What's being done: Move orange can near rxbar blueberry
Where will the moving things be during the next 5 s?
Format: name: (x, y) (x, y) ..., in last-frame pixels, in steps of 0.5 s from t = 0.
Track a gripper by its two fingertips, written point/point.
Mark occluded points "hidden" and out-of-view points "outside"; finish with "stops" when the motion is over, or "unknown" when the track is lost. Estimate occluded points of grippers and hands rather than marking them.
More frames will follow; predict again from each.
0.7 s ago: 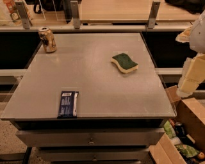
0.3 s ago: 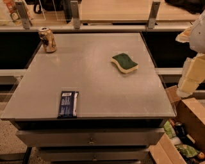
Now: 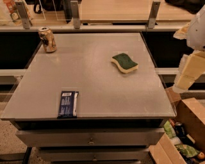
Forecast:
robot gripper: (177, 91)/(174, 36) (151, 72)/(151, 25) (128, 62)/(130, 21) (105, 55)/(111, 20) (84, 53)/(96, 23) (71, 52)/(84, 25) (65, 52)/(79, 26) (60, 53)/(75, 26) (51, 52)/(66, 24) (43, 49)/(57, 23) (41, 46)/(52, 25)

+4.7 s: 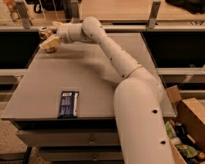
orange can: (48, 40) (49, 41) (50, 41) (52, 43) (55, 51) (55, 57) (53, 60) (51, 65) (52, 72) (52, 77) (52, 77)
robot gripper: (41, 47)/(53, 23) (41, 45)/(52, 25) (41, 44)/(52, 27) (43, 44)/(53, 30) (45, 51)/(56, 37) (46, 57)/(57, 42) (44, 61)/(54, 44) (41, 67)/(52, 49) (42, 73)/(53, 55) (42, 79)/(54, 60) (44, 88)/(54, 58)

